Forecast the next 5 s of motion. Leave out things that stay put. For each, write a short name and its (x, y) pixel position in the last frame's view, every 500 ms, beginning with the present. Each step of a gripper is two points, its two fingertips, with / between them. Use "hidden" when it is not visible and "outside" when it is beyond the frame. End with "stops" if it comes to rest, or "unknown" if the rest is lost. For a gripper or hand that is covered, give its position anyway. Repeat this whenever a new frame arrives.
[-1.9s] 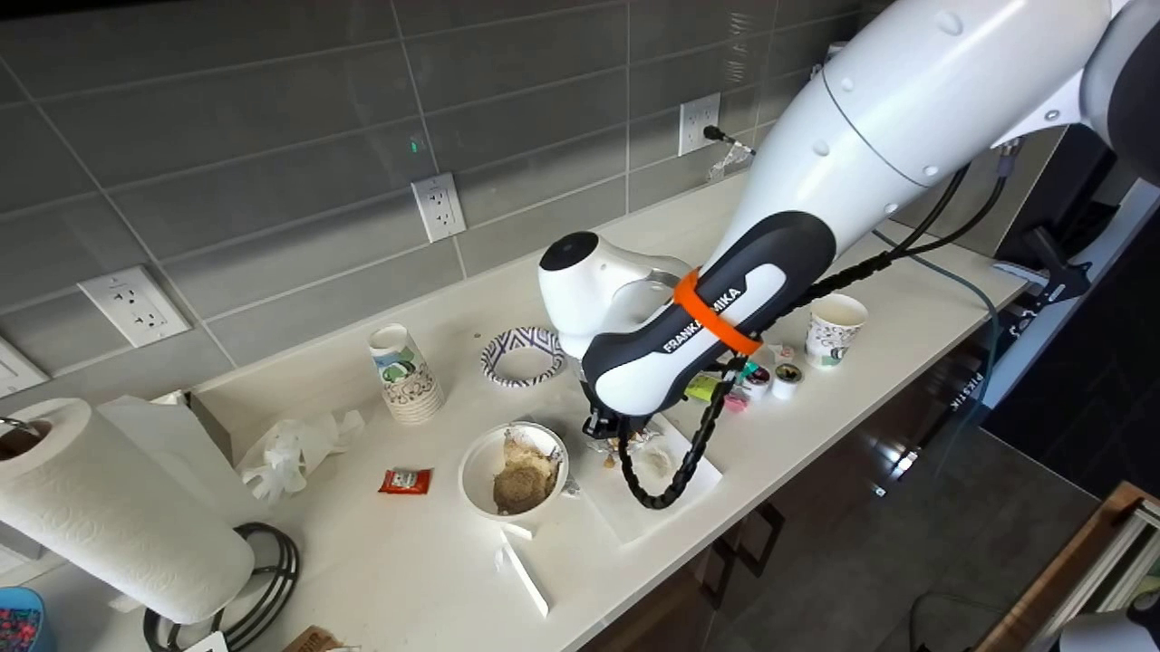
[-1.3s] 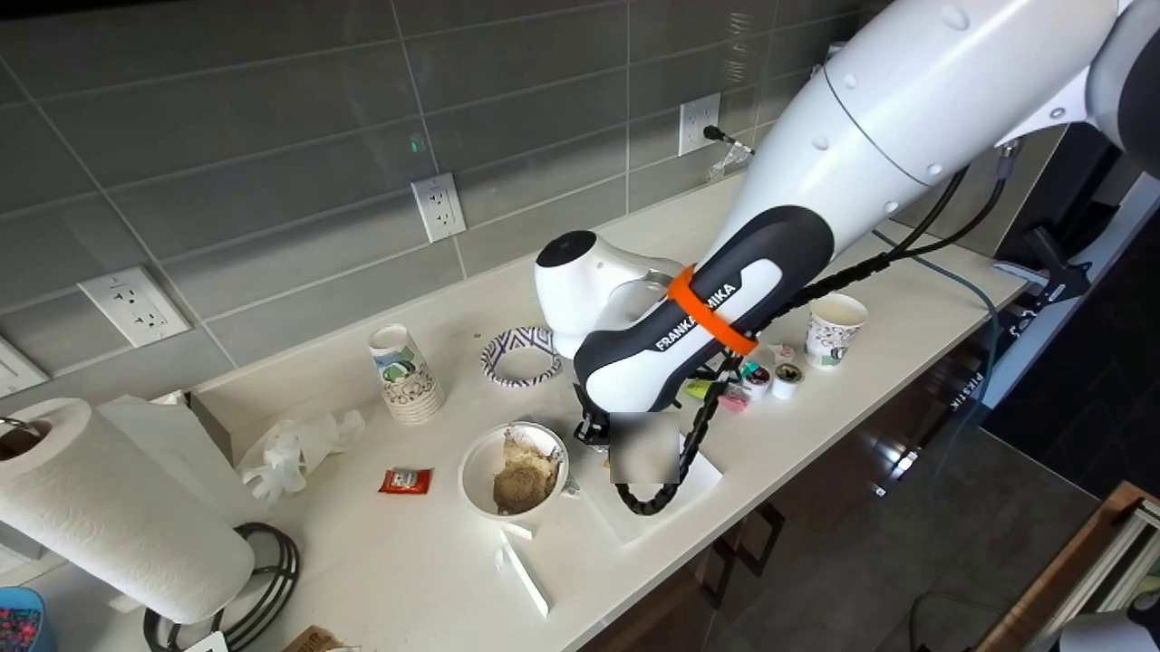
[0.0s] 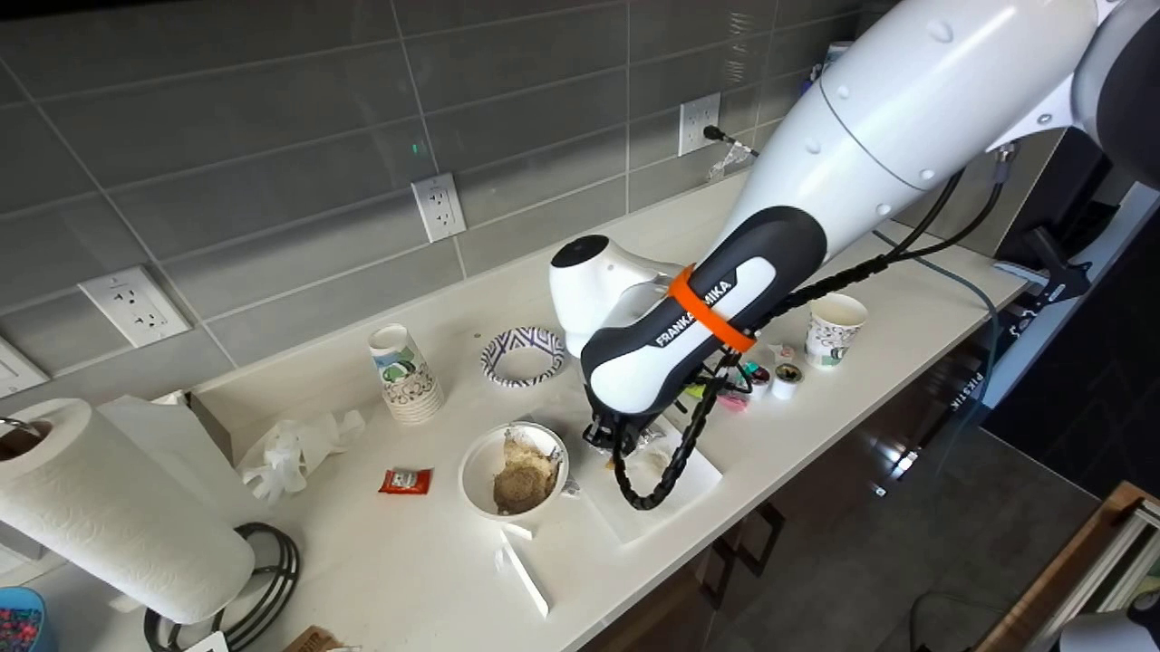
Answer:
gripper: (629, 448)/(629, 448) (630, 445)/(629, 446) (618, 428)/(618, 429) (620, 412)/(601, 430) (623, 402)/(582, 436) (620, 409)/(577, 446) (624, 415)/(579, 453) (628, 421)/(581, 460) (632, 417)/(584, 456) (634, 406)/(584, 444) (643, 400)/(590, 435)

